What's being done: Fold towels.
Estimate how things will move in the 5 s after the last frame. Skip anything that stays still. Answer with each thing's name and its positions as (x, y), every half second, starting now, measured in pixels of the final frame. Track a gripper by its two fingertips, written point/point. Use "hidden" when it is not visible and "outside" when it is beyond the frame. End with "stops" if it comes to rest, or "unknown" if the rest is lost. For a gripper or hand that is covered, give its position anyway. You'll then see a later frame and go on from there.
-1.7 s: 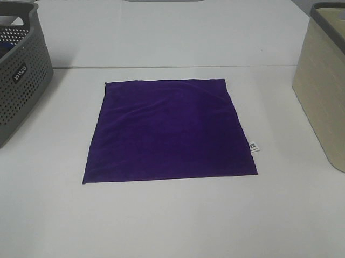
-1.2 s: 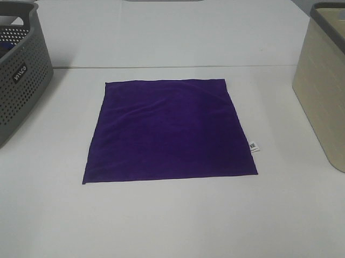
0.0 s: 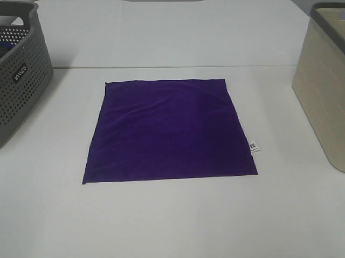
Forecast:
purple towel: (169, 131) (169, 131) (169, 131) (169, 131) (169, 131) (169, 131) (169, 131) (169, 130) (170, 130) (169, 126) (166, 114)
beige bin with grey rim: (325, 84) (325, 84) (325, 83) (326, 77) (327, 70) stops
left gripper: outside outside (70, 143)/(29, 154) (83, 155)/(42, 164) (96, 166)/(56, 174) (102, 162)/(66, 173) (103, 162)/(69, 174) (118, 162)/(90, 173) (135, 166)/(119, 173) (129, 164)/(125, 167) (129, 133)/(125, 135)
right gripper: outside outside (240, 115)/(266, 128) (244, 128)/(272, 140) (249, 141)/(278, 152) (249, 146)/(277, 156) (247, 144)/(274, 158) (234, 153)/(255, 165) (223, 168)/(232, 173) (224, 154)/(228, 157) (218, 114)/(222, 116)

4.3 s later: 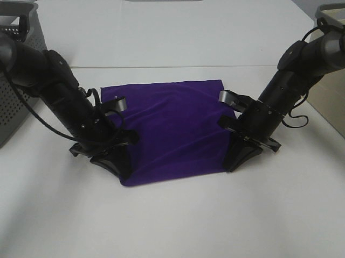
purple towel: (169, 131) (167, 118) (165, 106) (164, 101) (163, 98) (162, 101) (162, 102) (163, 102) (165, 102) (158, 98) (165, 94)
left gripper: (129, 175)/(125, 177) (129, 143)/(125, 146) (128, 112)/(125, 114) (126, 97)/(123, 99) (125, 88)/(121, 89) (123, 87)/(102, 87) (116, 92)/(87, 96) (123, 97)/(101, 103) (129, 99)/(116, 103) (117, 80)/(113, 82) (154, 65)/(150, 67)
right gripper: (226, 168)/(230, 170) (220, 127)/(224, 130) (214, 87)/(218, 89) (208, 76)/(212, 78) (204, 72)/(208, 74) (209, 73)/(228, 74) (217, 56)/(248, 57) (221, 44)/(254, 45) (221, 40)/(255, 42) (225, 19)/(261, 23) outside

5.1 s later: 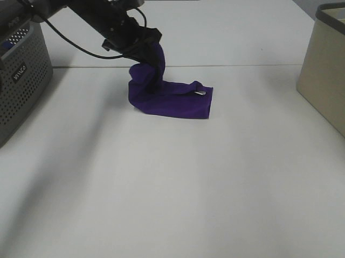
purple towel: (166, 94) (175, 96) (185, 98) stops
left gripper: (159, 63)/(156, 66) (187, 66)/(173, 70) (216, 68)/(190, 74) (163, 31)/(135, 34) outside outside outside outside outside outside outside

